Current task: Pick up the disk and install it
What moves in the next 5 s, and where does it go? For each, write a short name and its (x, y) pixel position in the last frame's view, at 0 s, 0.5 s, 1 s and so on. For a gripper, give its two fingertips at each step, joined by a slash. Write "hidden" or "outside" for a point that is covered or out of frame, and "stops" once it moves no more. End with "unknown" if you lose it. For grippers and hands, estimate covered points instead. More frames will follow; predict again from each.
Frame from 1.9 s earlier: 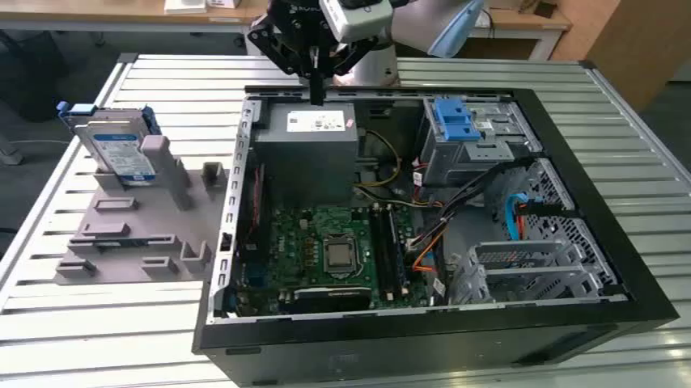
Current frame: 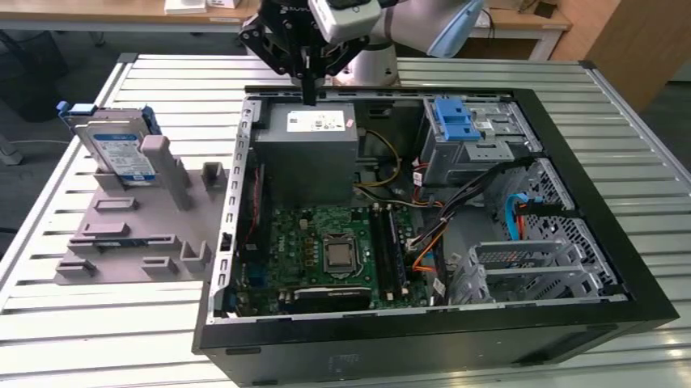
gripper: (313, 102)/(313, 102) (312, 102)/(311, 102) (309, 102)/(309, 102) (307, 102)/(306, 102) (304, 102)/(303, 102) (300, 101)/(300, 101) (296, 101)/(296, 101) (292, 101)/(292, 101) (287, 101)/(287, 101) (283, 101)/(282, 101) (279, 101)/(278, 101)

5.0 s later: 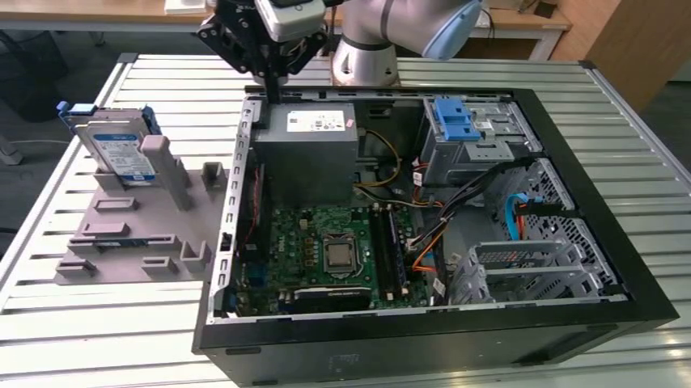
gripper: (279, 101)/(278, 101) (275, 100)/(274, 100) (271, 100)/(271, 100) (267, 99)/(267, 99) (264, 99)/(263, 99) (259, 98)/(259, 98) (255, 96)/(254, 96) (251, 96)/(250, 96) (247, 95)/(246, 95) (243, 94)/(242, 94) (239, 93)/(238, 93)

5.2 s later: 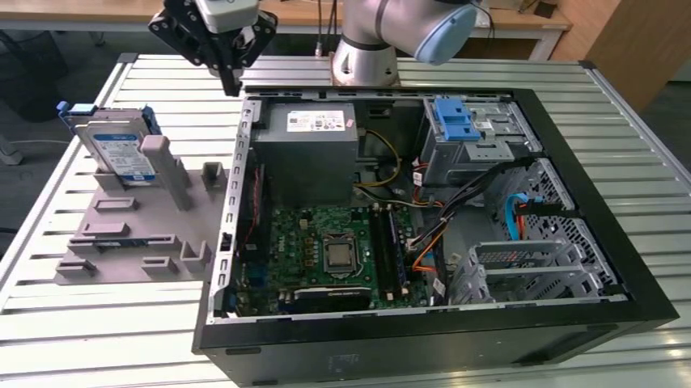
gripper: (237, 93)/(236, 93) (233, 92)/(233, 92) (229, 92)/(229, 92) (225, 91)/(225, 91) (221, 90)/(221, 90) (217, 90)/(217, 90) (214, 89)/(213, 89) (210, 88)/(209, 88) (206, 87)/(206, 87) (202, 87)/(202, 87) (199, 86)/(198, 86)

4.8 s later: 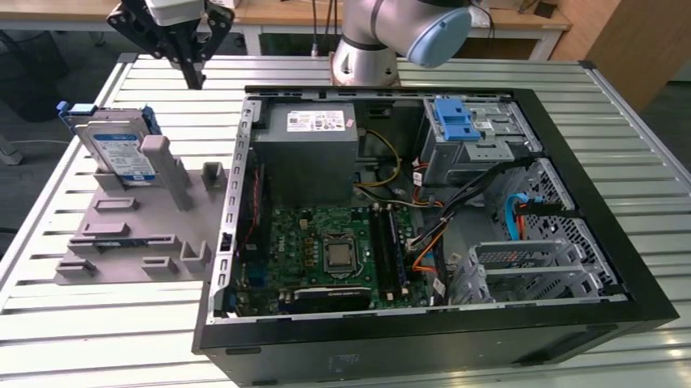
gripper: (200, 86)/(200, 86) (196, 86)/(196, 86) (192, 85)/(191, 85) (187, 85)/(186, 85) (181, 85)/(181, 85) (177, 85)/(177, 85) (177, 85)/(177, 85) (176, 85)/(175, 85) (173, 86)/(172, 86) (168, 86)/(167, 86) (162, 86)/(161, 86)

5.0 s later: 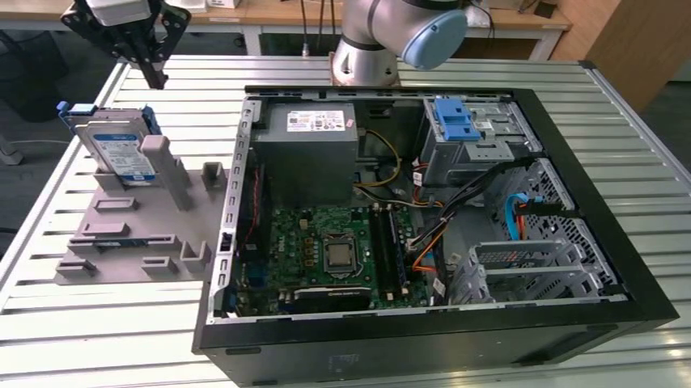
gripper: (162, 86)/(161, 86) (145, 87)/(145, 87) (141, 87)/(141, 87) (137, 87)/(137, 87) (134, 87)/(133, 87) (130, 87)/(130, 87) (126, 88)/(126, 88) (121, 88)/(121, 88) (116, 88)/(116, 88) (110, 89)/(110, 89) (103, 89)/(103, 89)

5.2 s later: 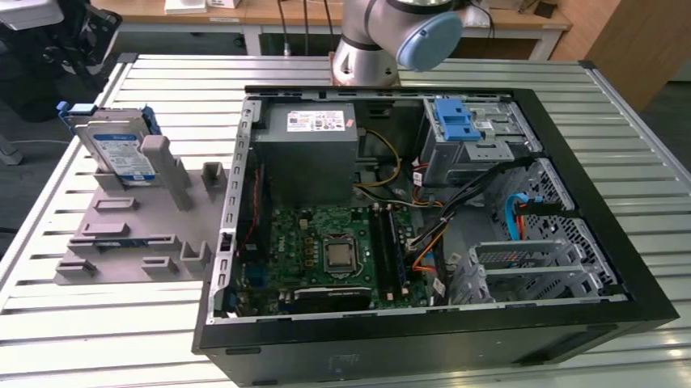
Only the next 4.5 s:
gripper: (101, 89)/(100, 89) (94, 90)/(93, 90) (88, 90)/(88, 90) (82, 91)/(82, 91) (77, 91)/(77, 91) stops

